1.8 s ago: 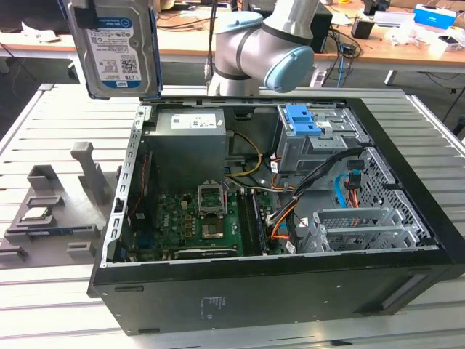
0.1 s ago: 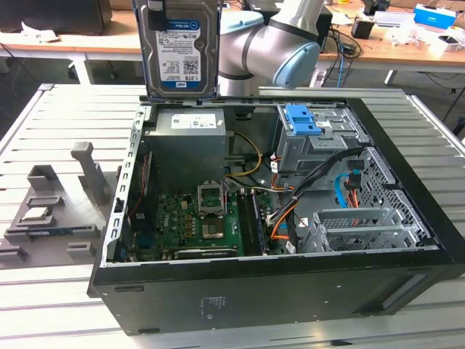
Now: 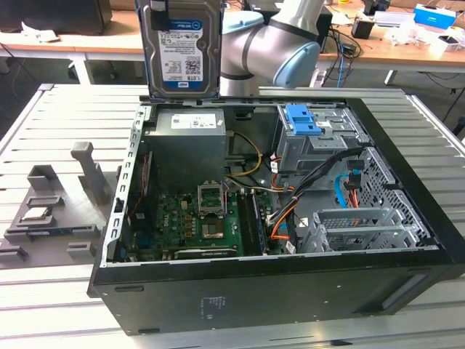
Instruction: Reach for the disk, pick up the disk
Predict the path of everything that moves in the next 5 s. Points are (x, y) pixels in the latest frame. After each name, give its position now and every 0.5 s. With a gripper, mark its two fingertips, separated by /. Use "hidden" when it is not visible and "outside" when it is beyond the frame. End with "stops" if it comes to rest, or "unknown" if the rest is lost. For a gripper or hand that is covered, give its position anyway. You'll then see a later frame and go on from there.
hard disk in blue caddy: (182, 45) (197, 46) (211, 46) (223, 47) (229, 47) (235, 48) (235, 52) (236, 55) (237, 58) (237, 60) (238, 63)
gripper: (158, 25)/(157, 32) (171, 25)/(171, 32) (187, 26)/(187, 33) (202, 26)/(202, 33) (210, 26)/(211, 33) (210, 27)/(211, 35) (210, 32)/(211, 40) (210, 35)/(212, 44) (211, 37)/(212, 46) (211, 40)/(212, 48) (211, 42)/(212, 51)

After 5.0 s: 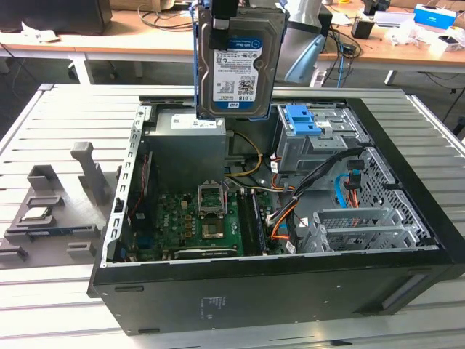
hard disk in blue caddy: (238, 63) (238, 66) (240, 71) (241, 77) (242, 83) (244, 90) (245, 97) (247, 104) (249, 113) (251, 121) (253, 130)
gripper: (211, 42)/(212, 51) (211, 46)/(213, 55) (211, 49)/(213, 58) (212, 54)/(213, 64) (213, 63)/(214, 74) (213, 69)/(214, 80) (213, 74)/(215, 86) (214, 83)/(216, 96) (215, 91)/(216, 104) (215, 98)/(217, 113) (216, 107)/(218, 123)

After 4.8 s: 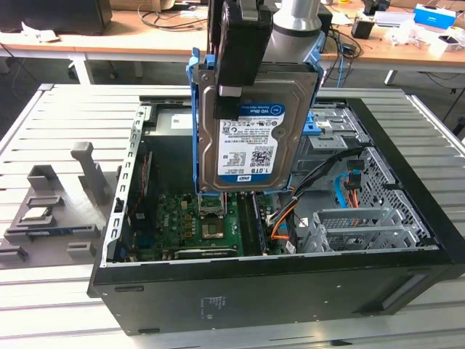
hard disk in blue caddy: (252, 127) (254, 134) (257, 142) (259, 150) (260, 152) (265, 153) (286, 152) (309, 151) (325, 153) (342, 154) (359, 155)
gripper: (216, 104)/(218, 120) (216, 115)/(219, 132) (218, 131)/(220, 150) (218, 131)/(220, 152) (219, 130)/(219, 151) (224, 131)/(225, 151) (251, 130)/(254, 151) (271, 130)/(275, 151) (290, 130)/(296, 150) (307, 137)/(313, 157) (324, 139)/(331, 158)

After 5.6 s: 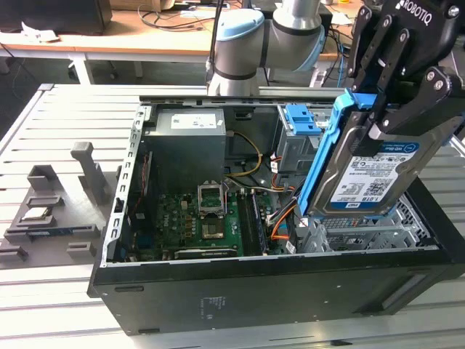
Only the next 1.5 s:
hard disk in blue caddy: (379, 152) (388, 152) (392, 156) (392, 161)
gripper: (341, 136)/(350, 155) (353, 136)/(362, 155) (361, 140)/(371, 158) (362, 145)/(372, 163)

